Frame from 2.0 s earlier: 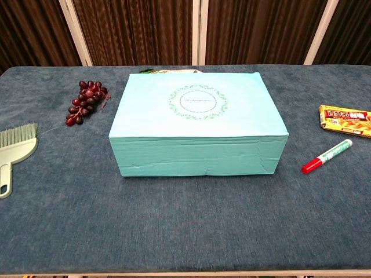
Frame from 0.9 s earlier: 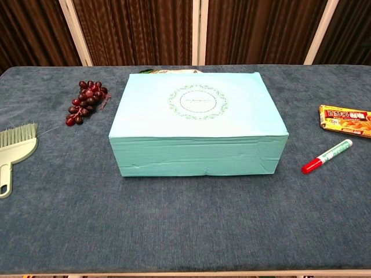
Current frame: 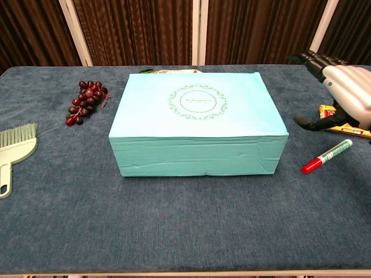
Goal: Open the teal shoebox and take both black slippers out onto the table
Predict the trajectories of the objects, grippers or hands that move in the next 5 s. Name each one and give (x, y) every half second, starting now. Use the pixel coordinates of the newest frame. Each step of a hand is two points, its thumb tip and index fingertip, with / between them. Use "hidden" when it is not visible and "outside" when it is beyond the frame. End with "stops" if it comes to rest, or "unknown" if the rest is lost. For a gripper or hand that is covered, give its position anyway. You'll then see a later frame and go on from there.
teal shoebox: (198, 123) (198, 123) (184, 126) (183, 127) (182, 128) (182, 128) (180, 127) (176, 124) (179, 118) (180, 97) (191, 95)
five-fingered robot hand: (294, 119)/(288, 57) (285, 131)/(265, 64) (265, 134)/(252, 71) (282, 133)/(263, 69) (280, 127)/(260, 70) (270, 125)/(248, 73) (260, 126)/(237, 78) (259, 113)/(242, 85) (266, 108)/(249, 80) (258, 75)/(262, 65) (266, 59)/(269, 66)

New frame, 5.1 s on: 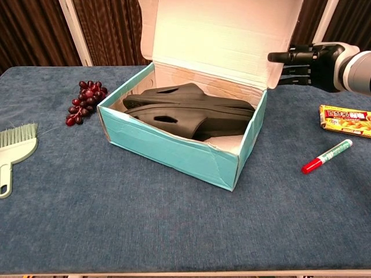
teal shoebox: (194, 96) (191, 103) (186, 110) stops
black slipper: (189, 104) (188, 103) (187, 100) (187, 101) (187, 101) (187, 101) (187, 101) (187, 101) (188, 99) (188, 96) (186, 67)
five-fingered robot hand: (268, 57)/(270, 67) (285, 32)/(310, 7) (270, 41)/(307, 5) (209, 66)/(208, 19) (166, 87)/(164, 35) (149, 98)/(148, 48) (146, 102)/(146, 54) (151, 102)/(149, 67) (157, 99)/(154, 74) (160, 96)/(157, 75) (163, 57)/(156, 33)

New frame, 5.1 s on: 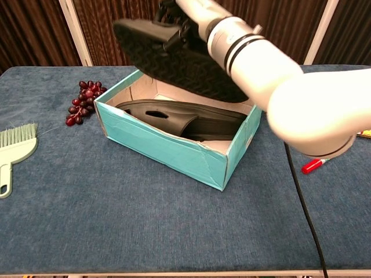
black slipper: (185, 60) (281, 24) (345, 53) (354, 91) (347, 110) (336, 138) (331, 143) (329, 141) stops
five-fingered robot hand: (164, 47)/(156, 22) (242, 6)/(238, 0) (319, 52)/(321, 21) (339, 95)/(325, 69) (330, 115)/(314, 93) (316, 131)/(291, 78) (285, 120)/(257, 56) (223, 115)/(203, 55) (199, 124)/(179, 68) (194, 134)/(177, 89) (197, 125)/(184, 101)

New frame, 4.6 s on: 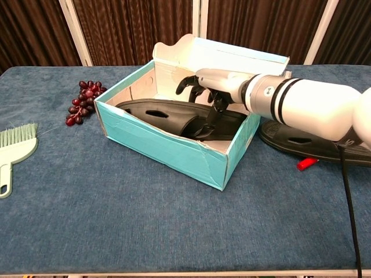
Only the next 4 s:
black slipper: (179, 120) (179, 120) (179, 107) (170, 51) (238, 14) (306, 45) (357, 75) (342, 93) (336, 97)
five-fingered robot hand: (194, 136)/(177, 93) (198, 122)/(186, 103) (198, 108)/(189, 87) (196, 59)/(190, 32) (261, 12)/(255, 0) (322, 49)/(319, 26) (370, 84)/(370, 52) (359, 98)/(353, 48) (352, 86)/(358, 27)

